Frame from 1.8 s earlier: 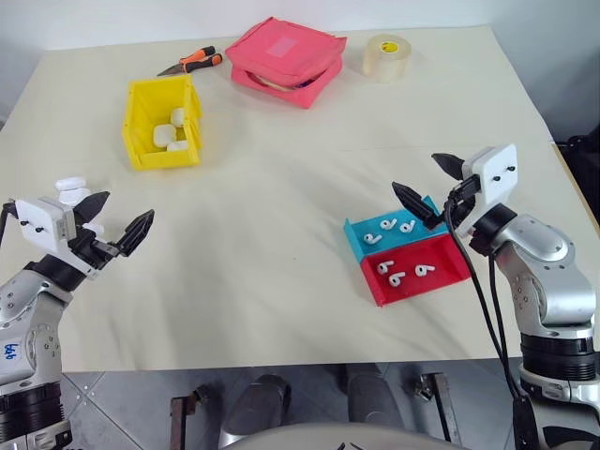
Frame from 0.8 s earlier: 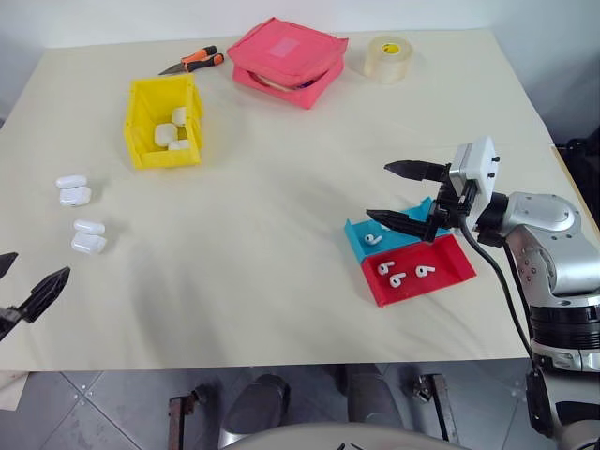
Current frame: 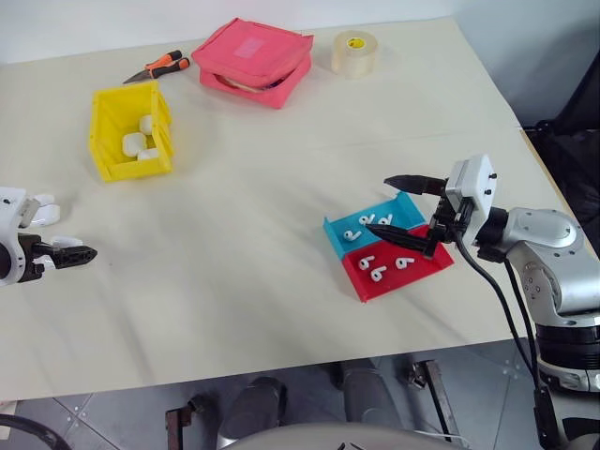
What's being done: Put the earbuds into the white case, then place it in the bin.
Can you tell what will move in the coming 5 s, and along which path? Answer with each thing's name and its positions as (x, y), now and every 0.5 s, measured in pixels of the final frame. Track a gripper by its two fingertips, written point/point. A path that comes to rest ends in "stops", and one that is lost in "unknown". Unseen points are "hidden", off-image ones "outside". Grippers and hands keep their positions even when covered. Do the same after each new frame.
white earbud case: (66, 253) (62, 255) (62, 256) (64, 254) (99, 226) (189, 184) (265, 195) (293, 226) (304, 245) (306, 256) (306, 262)
white earbud: (404, 262) (404, 262) (405, 262) (407, 262) (412, 263) (416, 264) (419, 264) (423, 266) stops
white earbud: (367, 219) (366, 219) (367, 219) (369, 219) (374, 220) (379, 220) (381, 221) (386, 222) stops
left gripper: (92, 249)/(97, 253) (79, 256)/(85, 261) (79, 259)/(86, 264) (82, 260)/(88, 266) (106, 229)/(119, 241) (187, 179)/(209, 208) (264, 182)/(282, 223) (294, 209)/(306, 255) (306, 226)/(317, 273) (307, 236)/(320, 284) (307, 242)/(320, 291)
right gripper: (383, 181)/(365, 225) (386, 183)/(366, 227) (386, 184)/(366, 229) (386, 187)/(366, 231) (393, 187)/(372, 231) (399, 186)/(376, 231) (422, 209)/(396, 255) (440, 240)/(419, 280) (438, 258)/(426, 290) (429, 258)/(419, 285) (425, 259)/(417, 279)

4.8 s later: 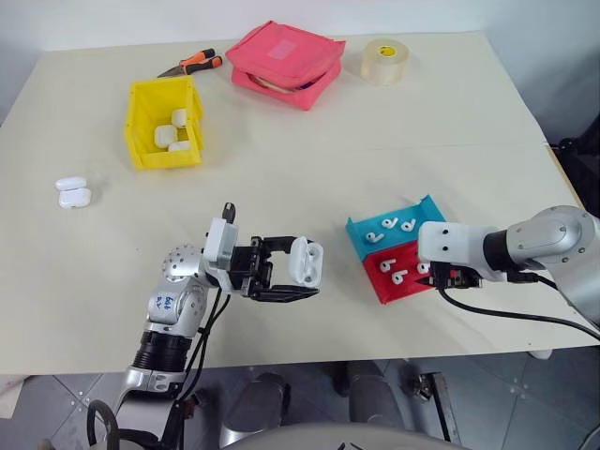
white earbud case: (306, 262) (306, 262) (309, 266) (316, 263) (328, 238) (329, 239) (330, 237) (328, 231) (329, 232) stops
white earbud: (427, 268) (427, 268) (411, 232) (385, 198) (342, 205) (332, 205) (330, 208) (324, 217) (331, 214) (331, 215) (329, 218)
left gripper: (307, 242)/(320, 291) (307, 242)/(320, 291) (312, 245)/(322, 295) (318, 243)/(328, 293) (329, 222)/(341, 267) (331, 223)/(343, 269) (332, 221)/(344, 265) (329, 216)/(342, 257) (330, 219)/(341, 259) stops
right gripper: (425, 257)/(415, 280) (425, 262)/(419, 278) (407, 226)/(402, 240) (381, 191)/(375, 204) (341, 197)/(333, 211) (332, 196)/(324, 209) (329, 199)/(322, 212) (323, 210)/(316, 224) (331, 205)/(324, 219) (331, 206)/(323, 220) (328, 209)/(322, 223)

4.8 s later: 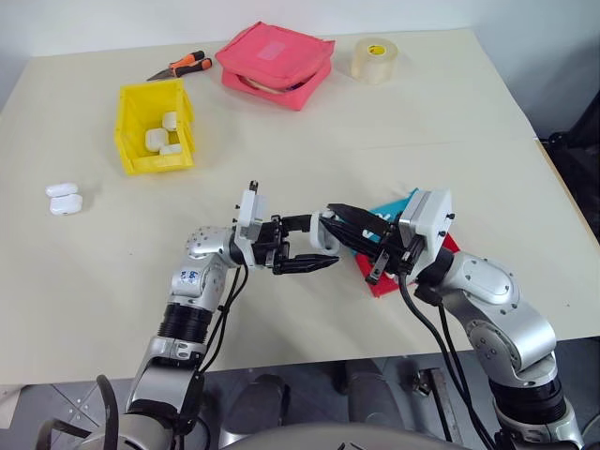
white earbud case: (324, 233) (324, 235) (321, 230) (316, 217) (307, 213) (311, 217) (311, 223) (311, 226) (310, 227) stops
white earbud: (327, 215) (331, 223) (327, 220) (322, 209) (313, 205) (315, 208) (314, 213) (315, 216) (314, 218) stops
white earbud: (382, 217) (382, 217) hidden hidden (390, 219) (390, 219) (391, 219) (388, 219) (386, 218) (383, 216) (376, 190)
left gripper: (325, 220)/(339, 259) (326, 222)/(339, 262) (322, 217)/(335, 255) (315, 205)/(331, 242) (306, 202)/(323, 237) (309, 206)/(327, 240) (308, 212)/(327, 245) (308, 215)/(328, 248) (307, 217)/(328, 250) stops
right gripper: (327, 205)/(320, 218) (330, 215)/(324, 229) (335, 205)/(323, 229) (377, 216)/(361, 243) (482, 232)/(446, 266) (458, 209)/(433, 242) (422, 201)/(409, 225) (398, 202)/(390, 224) (387, 206)/(381, 225) (382, 208)/(377, 222) (374, 185)/(370, 196)

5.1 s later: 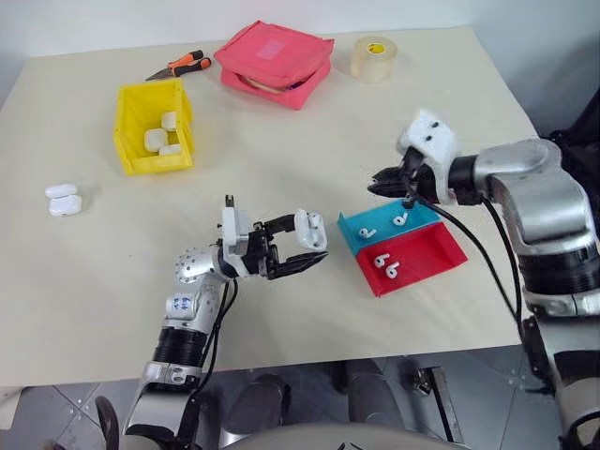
white earbud case: (310, 231) (314, 215) (317, 210) (315, 212) (316, 216) (312, 223) (309, 226) (307, 226) (307, 224) (313, 218) (316, 217)
white earbud: (314, 221) (319, 206) (320, 202) (322, 203) (322, 208) (318, 215) (315, 218) (313, 217) (313, 215) (319, 210) (321, 209)
white earbud: (374, 182) (331, 189) (317, 203) (316, 217) (322, 222) (318, 228) (315, 231) (313, 232) (313, 231) (320, 224) (322, 225)
left gripper: (307, 220)/(328, 253) (313, 204)/(330, 238) (316, 199)/(332, 234) (315, 201)/(331, 236) (316, 206)/(331, 242) (312, 212)/(327, 247) (309, 214)/(324, 250) (307, 215)/(322, 250) (307, 213)/(322, 247) (312, 207)/(328, 242) (317, 207)/(330, 240)
right gripper: (372, 177)/(367, 188) (333, 184)/(324, 194) (322, 198)/(311, 207) (321, 212)/(310, 222) (325, 217)/(316, 230) (321, 222)/(311, 235) (316, 225)/(307, 239) (310, 224)/(303, 241) (310, 221)/(303, 241) (326, 212)/(316, 232) (359, 194)/(346, 212)

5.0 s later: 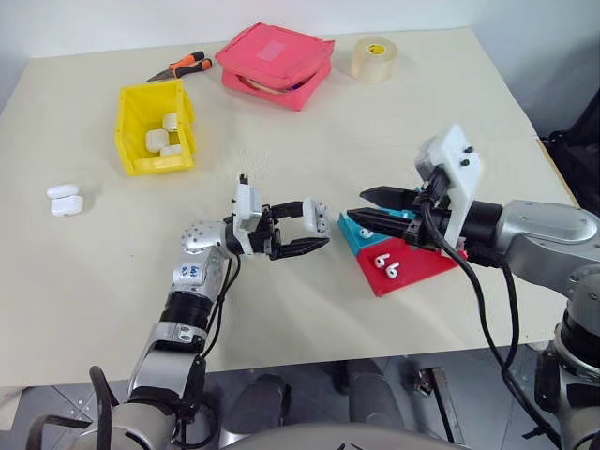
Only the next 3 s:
white earbud case: (316, 217) (312, 206) (306, 191) (294, 165) (250, 115) (183, 100) (167, 120)
left gripper: (317, 207)/(330, 240) (311, 195)/(324, 227) (303, 179)/(317, 211) (288, 153)/(307, 182) (240, 109)/(268, 126) (169, 93)/(203, 103) (147, 94)/(194, 106)
right gripper: (359, 194)/(346, 212) (369, 195)/(359, 208) (372, 193)/(367, 201) (381, 183)/(374, 195) (415, 147)/(387, 186) stops

